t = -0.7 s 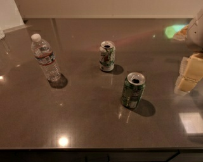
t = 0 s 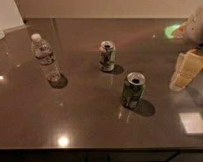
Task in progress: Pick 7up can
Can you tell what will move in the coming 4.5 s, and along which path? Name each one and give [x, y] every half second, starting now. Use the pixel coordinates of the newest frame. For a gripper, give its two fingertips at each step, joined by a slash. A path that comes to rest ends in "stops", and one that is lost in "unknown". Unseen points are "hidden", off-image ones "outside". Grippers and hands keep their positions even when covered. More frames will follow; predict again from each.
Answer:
white and green 7up can: [107, 56] [107, 56] [107, 56] [107, 56] [107, 56] [107, 56] [107, 56] [107, 55] [107, 53] [107, 52]
robot gripper: [174, 88]/[172, 34] [159, 76]/[162, 29] [144, 65]/[151, 24] [128, 60]/[138, 24] [113, 60]/[127, 27] [105, 63]/[119, 32] [101, 65]/[114, 36] [101, 61]/[110, 38] [101, 57]/[107, 41] [101, 54]/[104, 43]

